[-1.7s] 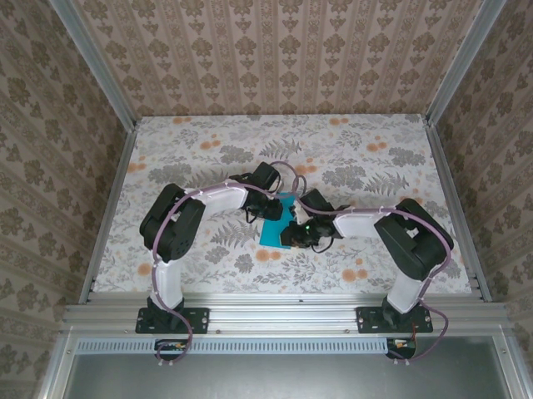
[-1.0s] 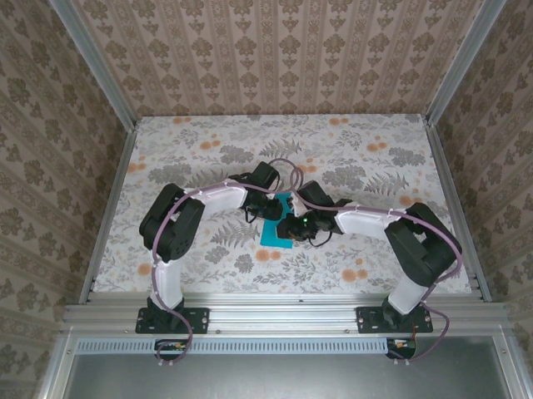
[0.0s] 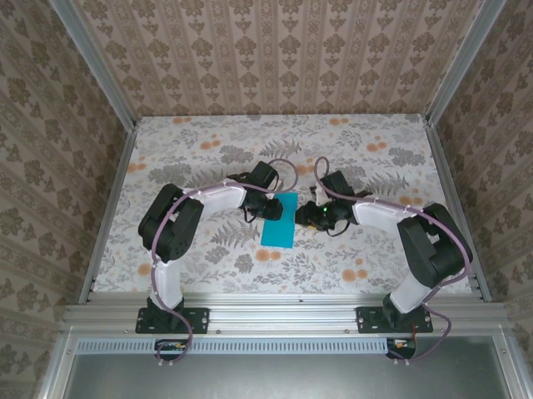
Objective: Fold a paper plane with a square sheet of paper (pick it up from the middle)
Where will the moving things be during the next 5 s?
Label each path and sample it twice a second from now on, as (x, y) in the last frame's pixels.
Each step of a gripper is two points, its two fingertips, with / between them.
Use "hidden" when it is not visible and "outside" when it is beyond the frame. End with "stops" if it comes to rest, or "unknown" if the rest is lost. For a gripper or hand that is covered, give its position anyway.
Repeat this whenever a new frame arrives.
robot's right gripper: (295, 223)/(303, 225) (288, 211)/(296, 214) (292, 212)/(299, 214) (288, 204)/(297, 207) (291, 204)/(300, 207) (285, 204)/(294, 207) (290, 203)/(300, 206) (290, 196)/(300, 199) (284, 198)/(294, 201) (282, 201)/(291, 204) (284, 204)/(291, 206)

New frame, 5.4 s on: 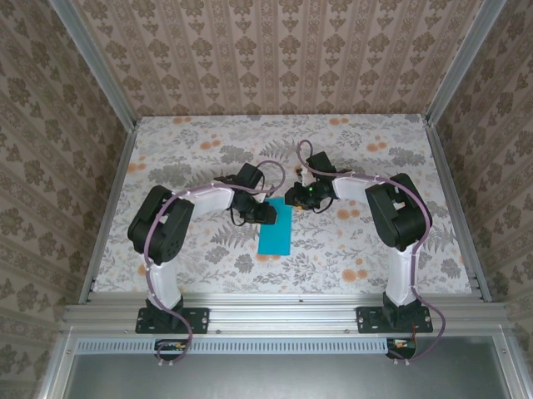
teal folded paper: (276, 225) (276, 227) (275, 228) (276, 213) (274, 195) (271, 184) (272, 182) (272, 183) (272, 189) (274, 200) (276, 211)
robot's left gripper: (266, 222)/(273, 222) (267, 223)/(273, 224) (267, 224)/(274, 224) (256, 207)/(270, 207) (246, 214)/(262, 210) (251, 206)/(264, 201) (250, 205)/(261, 201) (252, 198)/(262, 194) (253, 204)/(254, 203) (255, 209)/(255, 209) (267, 223)/(267, 223)
robot's right gripper: (284, 204)/(289, 205) (283, 206)/(289, 208) (282, 212)/(285, 213) (283, 196)/(283, 196) (283, 175)/(283, 175) (283, 164)/(283, 165) (286, 164)/(286, 165) (285, 163)/(285, 164) (285, 164)/(285, 164) (285, 171)/(285, 171) (286, 194)/(287, 195)

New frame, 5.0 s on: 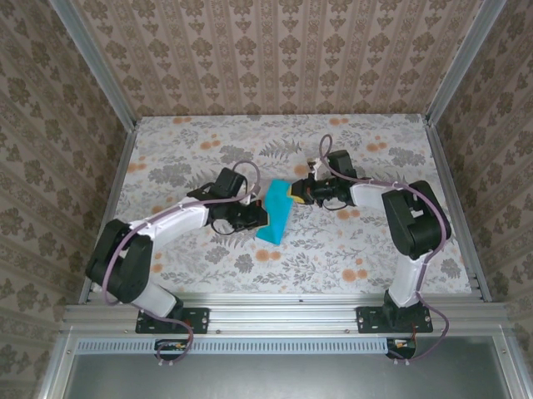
teal folded paper: (276, 211) (288, 215) (293, 215) (296, 213) stops
robot's left gripper: (268, 223)/(268, 223) (274, 229)/(274, 229) (279, 229)/(279, 229) (284, 226)/(284, 226) (290, 221)/(290, 221) (297, 221)/(297, 221) stops
robot's right gripper: (287, 194)/(288, 196) (296, 197)/(302, 202) (313, 193)/(322, 198) (305, 206)/(308, 208) stops

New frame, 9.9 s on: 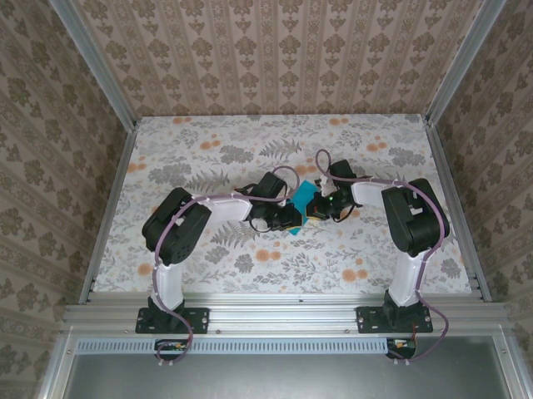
robot's left gripper: (297, 226)/(300, 225) (298, 229)/(301, 229) (295, 234)/(298, 234) (295, 235)/(298, 235) (298, 223)/(301, 223) (296, 219)/(299, 218) (294, 218)/(297, 217) stops
robot's right gripper: (305, 216)/(306, 216) (305, 216)/(306, 216) (306, 216)/(306, 216) (305, 217)/(306, 217) (305, 217)/(305, 217) (305, 217)/(305, 217) (304, 217)/(305, 217) (302, 214)/(304, 215) (291, 227)/(291, 227) (292, 232)/(292, 232) (292, 233)/(292, 233)

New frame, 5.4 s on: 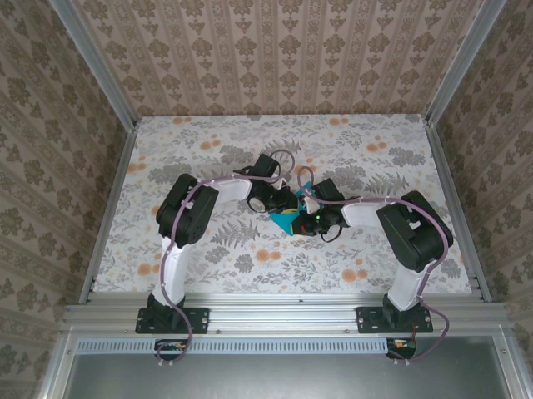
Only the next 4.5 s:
robot's left gripper: (294, 210)/(297, 209) (292, 203)/(295, 202) (288, 194)/(291, 192) (281, 186)/(286, 184) (284, 212)/(290, 212) (291, 220)/(297, 220) (297, 230)/(302, 230) (299, 237)/(304, 237) (299, 244)/(303, 245) (296, 250)/(301, 250)
robot's right gripper: (292, 233)/(292, 233) (292, 233)/(292, 233) (293, 235)/(293, 235) (292, 235)/(296, 236) (298, 215)/(301, 216) (301, 216)/(304, 218) stops

